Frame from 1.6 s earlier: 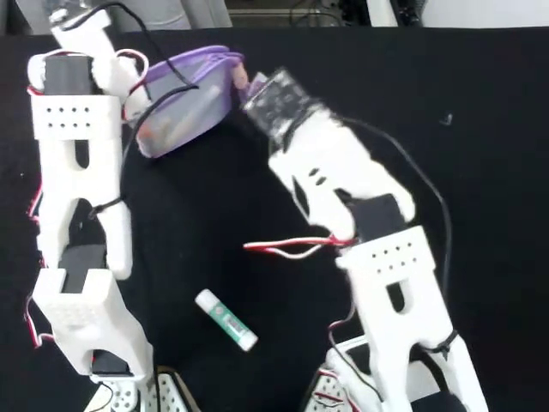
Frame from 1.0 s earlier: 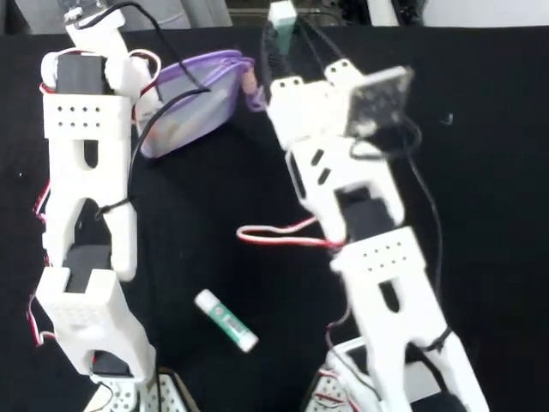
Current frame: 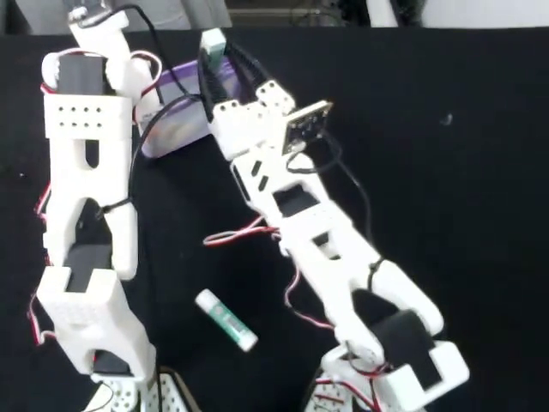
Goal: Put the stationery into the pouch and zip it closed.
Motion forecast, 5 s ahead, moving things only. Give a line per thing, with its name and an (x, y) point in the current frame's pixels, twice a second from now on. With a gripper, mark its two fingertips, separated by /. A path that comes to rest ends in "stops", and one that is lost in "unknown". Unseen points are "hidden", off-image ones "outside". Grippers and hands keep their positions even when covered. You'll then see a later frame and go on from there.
purple mesh pouch: (190, 104) (190, 104) (189, 104) (187, 104) (186, 104) (186, 104) (179, 98) (145, 83) (137, 79) (159, 88) (186, 100)
green and white eraser: (213, 49) hidden hidden (178, 132) (178, 133) (178, 134) (171, 130) (144, 115) (138, 112) (157, 119) (180, 128)
green and white glue stick: (226, 320) (226, 320) (226, 320) (226, 320) (226, 320) (226, 320) (226, 320) (226, 320) (226, 320) (248, 255) (275, 175)
left gripper: (155, 99)/(160, 95) (155, 99)/(160, 96) (152, 99)/(157, 96) (145, 98)/(150, 95) (143, 98)/(148, 94) (143, 98)/(148, 94) (133, 94)/(138, 90) (98, 83)/(103, 80) (90, 81)/(95, 77) (111, 86)/(117, 83) (138, 93)/(143, 89)
right gripper: (202, 49)/(226, 42) (202, 54)/(239, 40) (210, 63)/(256, 40) (228, 76)/(280, 42) (223, 173)/(262, 142) (213, 291)/(234, 265) (209, 320)/(227, 296) (206, 320)/(224, 297) (206, 317)/(220, 302) (229, 251)/(247, 241) (258, 170)/(282, 163)

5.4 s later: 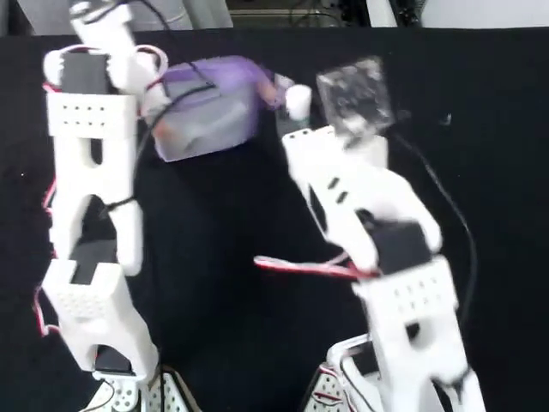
purple mesh pouch: (208, 109) (258, 118) (274, 124) (274, 124) (274, 124) (269, 121) (263, 119) (257, 117) (256, 117) (256, 120) (256, 123)
green and white glue stick: (296, 110) (314, 86) (318, 124) (317, 105) (317, 87) (293, 98) (263, 116) (238, 130) stops
left gripper: (160, 98)/(165, 94) (215, 108)/(220, 106) (229, 113)/(234, 111) (231, 114)/(236, 111) (233, 115)/(238, 112) (225, 112)/(230, 109) (215, 108)/(220, 105) (206, 105)/(212, 101) (205, 105)/(210, 101) (204, 108)/(210, 104) (203, 110)/(209, 106)
right gripper: (281, 106)/(310, 100) (307, 70)/(350, 65) (315, 115)/(352, 106) (314, 95)/(350, 89) (312, 74)/(348, 72) (316, 74)/(360, 69) (321, 79)/(375, 69) (322, 90)/(383, 76) (308, 126)/(364, 106) (309, 120)/(355, 101) (313, 114)/(348, 98)

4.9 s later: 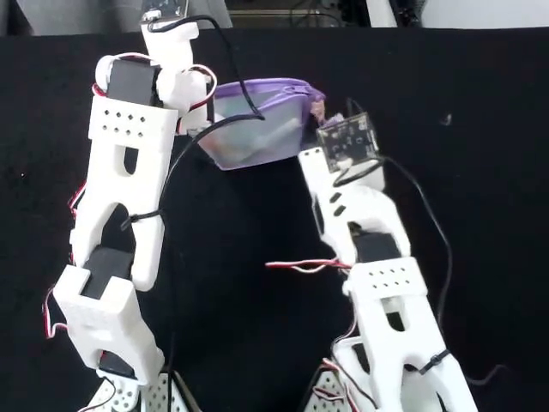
purple mesh pouch: (256, 123) (256, 123) (255, 122) (251, 128) (249, 123) (254, 106) (267, 96) (310, 108) (332, 127) (320, 139) (315, 137)
green and white glue stick: (238, 134) (239, 134) (238, 134) (235, 138) (231, 133) (235, 113) (247, 99) (305, 103) (335, 155) (316, 163) (310, 163)
left gripper: (203, 110)/(209, 106) (203, 110)/(209, 106) (202, 109)/(208, 106) (199, 106)/(206, 98) (211, 91)/(216, 80) (209, 49)/(213, 35) (179, 39)/(180, 25) (200, 74)/(200, 62) (230, 104)/(232, 94) (244, 150)/(246, 142) (239, 218)/(245, 210)
right gripper: (311, 115)/(348, 98) (323, 108)/(348, 97) (324, 112)/(339, 106) (295, 160)/(310, 152) (275, 144)/(290, 136) (283, 88)/(297, 81) (342, 55)/(354, 48) (403, 80)/(414, 72) (395, 144)/(406, 136) (368, 168)/(380, 161) (363, 165)/(376, 157)

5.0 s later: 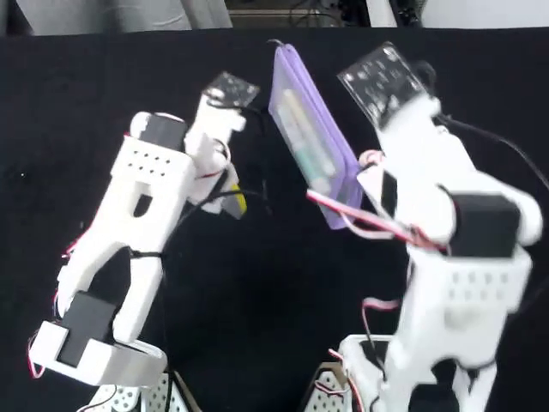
purple mesh pouch: (315, 137) (311, 147) (306, 157) (302, 167) (291, 192) (290, 200) (294, 195) (303, 186) (313, 190) (313, 186) (311, 177)
green and white glue stick: (310, 163) hidden hidden hidden (307, 177) (309, 181) hidden hidden hidden hidden hidden
left gripper: (239, 218)/(245, 210) (265, 245)/(272, 239) (291, 273)/(299, 267) (317, 300)/(326, 295) (280, 332)/(290, 328) (215, 373)/(226, 373) (179, 329)/(191, 327) (176, 245)/(189, 238) (211, 239)/(221, 239) (268, 229)/(274, 241) (299, 236)/(307, 246)
right gripper: (363, 165)/(376, 157) (345, 170)/(359, 162) (328, 176)/(343, 167) (311, 181)/(327, 172) (319, 201)/(334, 192) (324, 197)/(340, 189) (327, 194)/(343, 186) (329, 191)/(345, 183) (327, 189)/(343, 180) (330, 182)/(345, 174) (326, 169)/(342, 159)

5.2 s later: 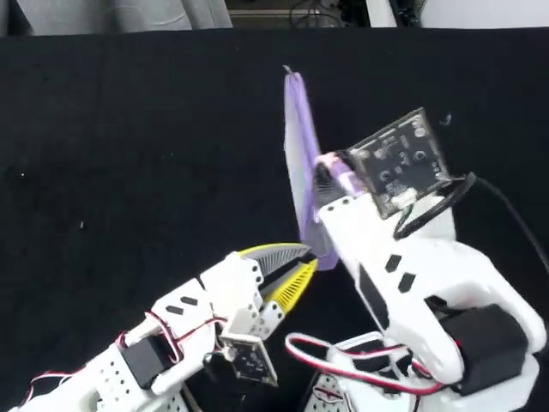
purple mesh pouch: (310, 172) (283, 180) (253, 202) (257, 210) (249, 197) (256, 200) (263, 202) (270, 204) stops
left gripper: (311, 248)/(317, 259) (299, 240)/(305, 253) (299, 240)/(305, 253) (311, 283)/(314, 297) (262, 304)/(265, 318) (268, 286)/(273, 298) (275, 268)/(281, 279) (281, 250)/(288, 260) (244, 284)/(248, 296) (202, 270)/(207, 282) (196, 241)/(202, 252)
right gripper: (320, 162)/(336, 151) (262, 178)/(279, 164) (183, 236)/(196, 221) (200, 215)/(214, 202) (202, 222)/(215, 210) (213, 213)/(225, 201) (223, 203)/(235, 193) (233, 194)/(244, 184) (235, 201)/(246, 192) (238, 206)/(248, 197) (244, 208)/(255, 199)

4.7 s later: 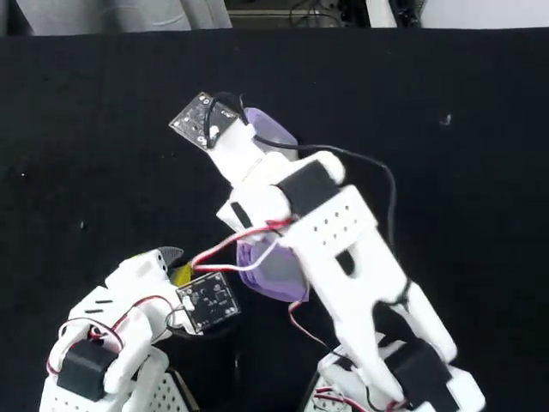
purple mesh pouch: (271, 204) (275, 203) (278, 201) (281, 199) (275, 189) (265, 176) (263, 172) (270, 182) (262, 215) (237, 212) (233, 217)
green and white glue stick: hidden hidden hidden hidden hidden (276, 181) (274, 189) (281, 221) (290, 247) hidden hidden
left gripper: (184, 251)/(191, 263) (204, 235)/(210, 245) (225, 218)/(228, 227) (245, 201)/(246, 209) (228, 192)/(230, 198) (209, 183)/(214, 187) (190, 180)/(195, 183) (156, 174)/(162, 176) (151, 173)/(156, 175) (146, 172)/(153, 173) (122, 164)/(138, 164)
right gripper: (239, 207)/(250, 198) (248, 208)/(258, 199) (256, 210)/(267, 201) (265, 211)/(276, 202) (264, 165)/(279, 155) (250, 113)/(267, 102) (251, 89)/(270, 78) (267, 87)/(287, 74) (252, 129)/(271, 114) (241, 198)/(256, 184) (249, 208)/(265, 192)

